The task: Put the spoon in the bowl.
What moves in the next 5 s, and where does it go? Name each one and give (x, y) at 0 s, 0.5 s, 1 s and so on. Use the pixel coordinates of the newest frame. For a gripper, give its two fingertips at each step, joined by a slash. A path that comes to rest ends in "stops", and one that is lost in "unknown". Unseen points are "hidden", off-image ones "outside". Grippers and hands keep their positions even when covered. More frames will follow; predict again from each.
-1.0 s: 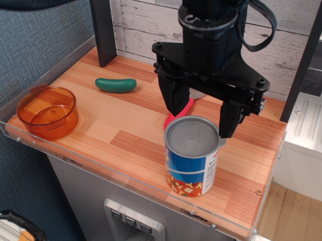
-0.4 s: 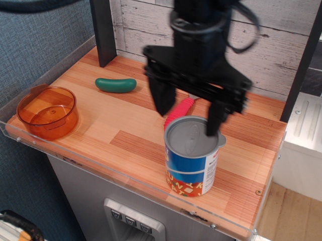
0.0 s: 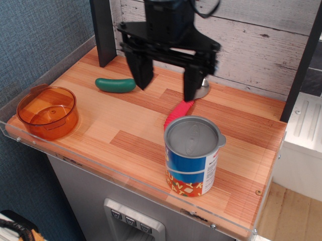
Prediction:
spoon with red handle: (185, 105) (185, 105) (185, 105) (185, 105) (185, 105) (173, 103) (149, 90) (87, 97) (36, 101) (35, 105) (38, 109)
black robot gripper: (142, 89)/(189, 100) (132, 81)/(172, 88) (146, 99)/(182, 105) (163, 111)/(195, 117) (167, 115)/(193, 118) (162, 112)/(180, 115) (136, 99)/(156, 103) (73, 104)/(96, 106) (19, 112)/(44, 110) (18, 116)/(43, 113) (22, 121)/(46, 118)

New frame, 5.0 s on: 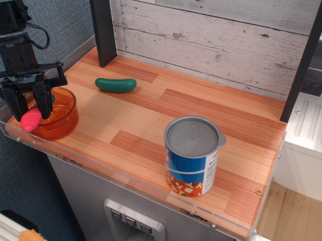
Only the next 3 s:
spoon with red handle: (38, 109) (40, 111) (40, 122) stops
black robot gripper: (22, 121)/(46, 118) (26, 121)/(50, 118) (22, 124)/(58, 115) (24, 106)/(63, 103) (29, 75)/(70, 81) (84, 62)/(121, 70) (139, 48)/(173, 58)

